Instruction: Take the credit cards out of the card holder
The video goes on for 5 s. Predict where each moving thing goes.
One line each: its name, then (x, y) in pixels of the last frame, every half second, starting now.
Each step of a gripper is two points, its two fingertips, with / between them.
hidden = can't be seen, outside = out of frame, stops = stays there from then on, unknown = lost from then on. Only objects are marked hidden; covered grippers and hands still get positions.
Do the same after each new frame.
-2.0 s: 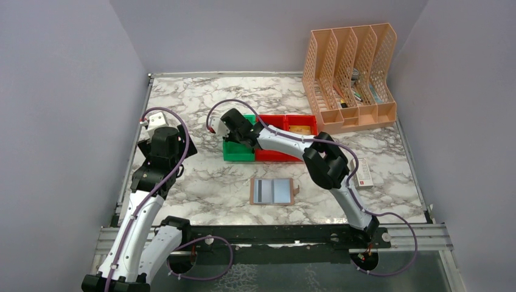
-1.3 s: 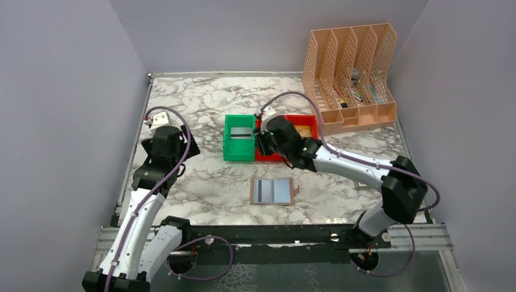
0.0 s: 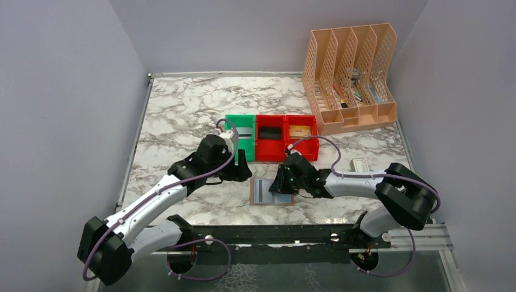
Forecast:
robot's left gripper: (237, 171)/(251, 173) (254, 185)/(263, 187) (255, 193)/(261, 194) (255, 193)/(258, 193) (255, 192)/(258, 192) (255, 191)/(258, 192) (252, 191)/(255, 192) (248, 188)/(257, 189) (254, 182)/(265, 184) (259, 189)/(267, 190) (257, 191)/(262, 191)

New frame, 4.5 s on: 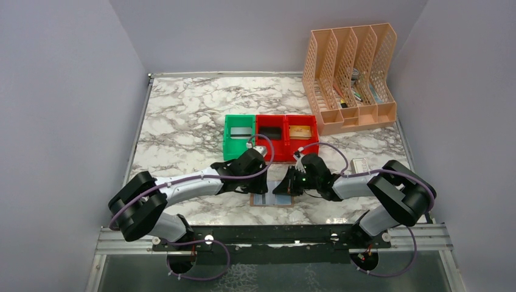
silver credit card with dark stripe: (267, 193) (268, 193) (268, 193) (269, 193) (271, 192) (275, 191) (276, 191) (276, 191) (277, 189) (279, 176) (282, 163)
robot's left gripper: (259, 188)/(267, 190) (257, 191)/(262, 191) (257, 191)/(261, 192) (257, 191)/(261, 192) (258, 191)/(261, 192) (258, 191)/(261, 192) (256, 189)/(265, 191) (269, 194)/(273, 195) (270, 195)/(273, 195) (266, 188)/(272, 190) (231, 153)/(253, 156)
robot's right gripper: (274, 192)/(275, 192) (274, 192)/(275, 192) (272, 190)/(274, 191) (277, 189)/(278, 189) (273, 189)/(275, 190) (280, 188)/(281, 188) (283, 190)/(284, 190) (283, 190)/(283, 190) (280, 191)/(281, 191) (289, 181)/(289, 181) (296, 164)/(296, 164)

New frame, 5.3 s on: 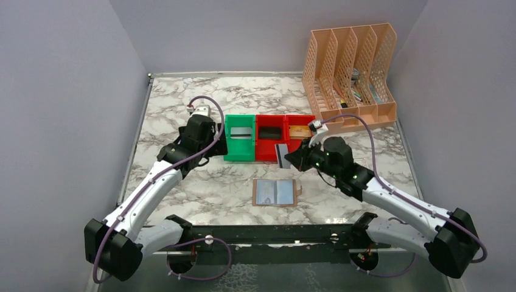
silver credit card with dark stripe: (283, 156) (252, 134) (241, 130) hidden hidden hidden hidden hidden (241, 133) stops
robot's left gripper: (199, 147)/(224, 145) (177, 147)/(203, 141) (168, 147)/(194, 138) (167, 148)/(192, 138) (165, 147)/(191, 137) (165, 147)/(190, 137) (164, 148)/(190, 137) (166, 148)/(192, 138) (166, 148)/(192, 139) (170, 148)/(196, 140) (172, 149)/(197, 141)
robot's right gripper: (286, 156)/(286, 155) (253, 134)/(253, 134) (240, 124)/(240, 123) (239, 128)/(239, 127) (241, 130)/(241, 129) (241, 133)/(242, 127) (241, 133)/(242, 127) (241, 135)/(242, 129) (248, 134)/(254, 129) (267, 181)/(274, 180) (269, 188)/(277, 187)

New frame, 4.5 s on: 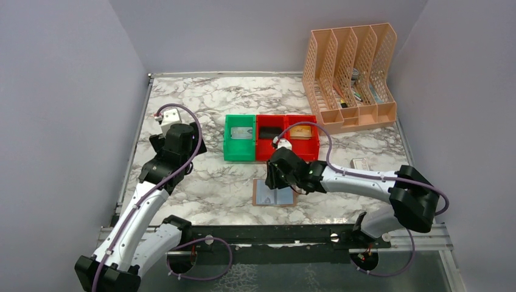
robot's left gripper: (170, 148)/(196, 140) (172, 149)/(197, 141) (178, 148)/(204, 142) (216, 156)/(235, 156) (250, 184)/(261, 186) (254, 183)/(263, 184) (252, 185)/(261, 186) (250, 183)/(259, 184) (252, 181)/(262, 181) stops

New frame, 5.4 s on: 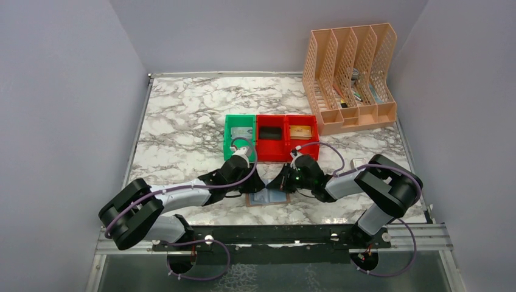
robot's left gripper: (259, 185)/(265, 185) (261, 187)/(266, 187) (261, 190)/(268, 190) (274, 189)/(283, 189) (267, 185)/(279, 186) (271, 189)/(280, 189) stops
robot's right gripper: (268, 187)/(268, 187) (268, 187)/(270, 188) (286, 180)/(292, 181) (297, 175)/(303, 177) (297, 174)/(302, 175) (287, 187)/(288, 187) (284, 189)/(285, 189) (284, 187)/(287, 187) (282, 184)/(288, 184) (283, 187)/(287, 187) (284, 188)/(286, 188)

